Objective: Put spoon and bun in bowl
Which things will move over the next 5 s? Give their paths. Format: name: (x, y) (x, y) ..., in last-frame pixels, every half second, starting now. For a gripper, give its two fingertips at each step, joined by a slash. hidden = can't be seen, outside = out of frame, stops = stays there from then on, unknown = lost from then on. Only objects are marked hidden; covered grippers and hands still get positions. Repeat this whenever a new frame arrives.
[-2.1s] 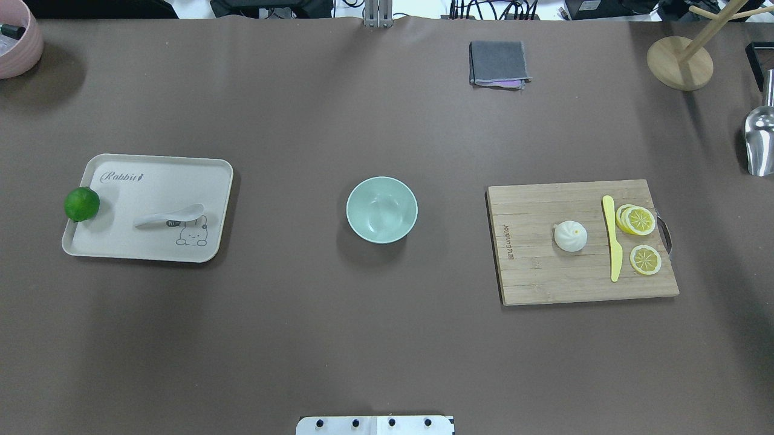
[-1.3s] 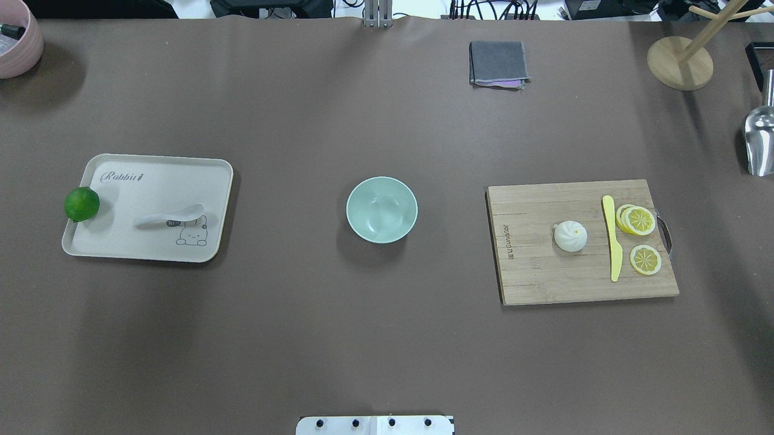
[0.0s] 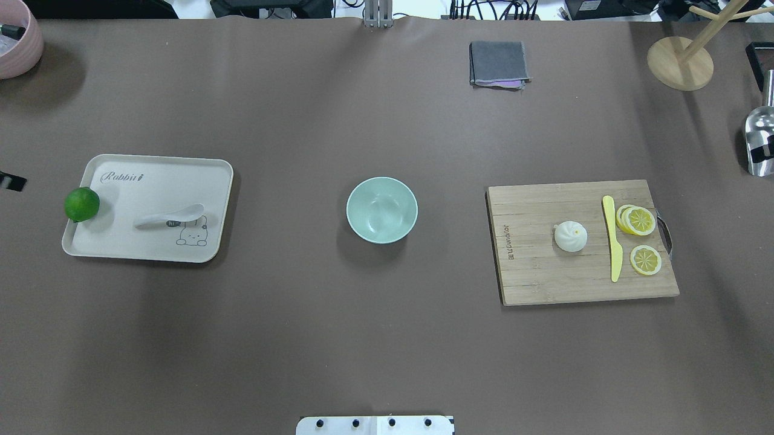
white spoon: (172, 216) (172, 216) (172, 216) (172, 216) (172, 216) (172, 216) (171, 212) (173, 208) (201, 203) (257, 198) (324, 214)
robot's left gripper: outside/(15, 182) (94, 183)/(116, 214) (134, 206)/(150, 235) (141, 206)/(152, 233) (152, 201)/(162, 224) (152, 203)/(160, 223) (155, 210)/(162, 227) (159, 217)/(163, 226) (188, 211)/(192, 217) (261, 212)/(267, 217) (332, 239)/(339, 244)
robot's right gripper: (759, 157)/outside (713, 170)/(760, 168) (652, 193)/(698, 190) (625, 210)/(670, 206) (615, 215)/(659, 210) (608, 217)/(653, 213) (606, 216)/(652, 215) (607, 217)/(653, 216) (599, 222)/(645, 221) (578, 234)/(623, 232) (569, 236)/(615, 233)

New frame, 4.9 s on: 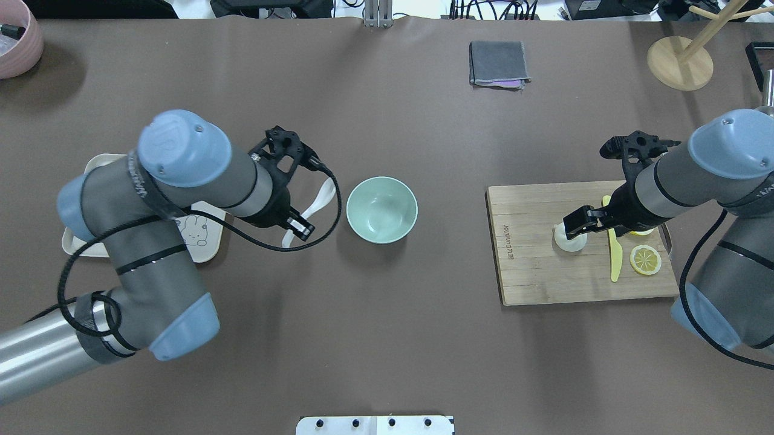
white spoon: (312, 209) (365, 228) (377, 225) stops
white steamed bun: (570, 236) (570, 236) (570, 236) (570, 236) (570, 236) (565, 235) (538, 226) (429, 209) (377, 209) (369, 211) (369, 211)
robot's left gripper: (321, 233)/(327, 238) (362, 241)/(369, 246) (361, 232)/(377, 243) (349, 216)/(389, 243) (319, 204)/(360, 231) (280, 187)/(321, 213) (182, 155)/(218, 184) (98, 146)/(132, 176) (72, 145)/(108, 174) (49, 139)/(88, 166) outside/(20, 166)
robot's right gripper: (570, 235)/(615, 232) (569, 237)/(614, 234) (569, 239)/(614, 236) (564, 242)/(607, 239) (562, 237)/(594, 235) (568, 236)/(577, 236) (524, 216)/(531, 217) (422, 206)/(427, 207) (367, 199)/(378, 202) (393, 199)/(434, 205) (505, 176)/(549, 176)

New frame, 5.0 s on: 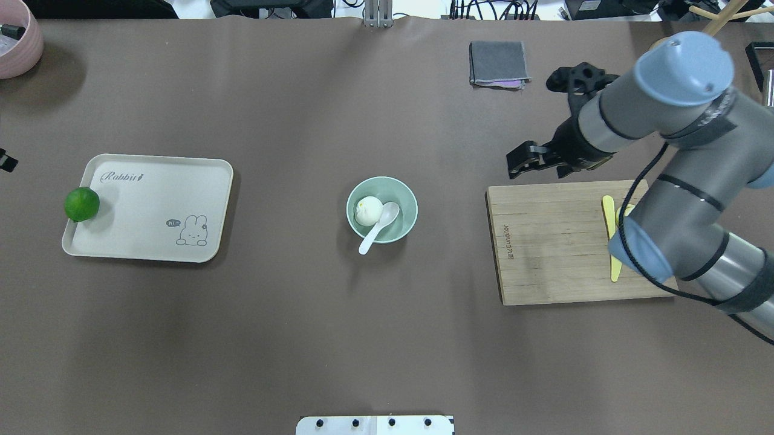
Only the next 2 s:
robot's left gripper: outside/(11, 167) outside outside outside outside
robot's right gripper: (516, 174)/(560, 173) (662, 160)/(705, 150) outside outside outside

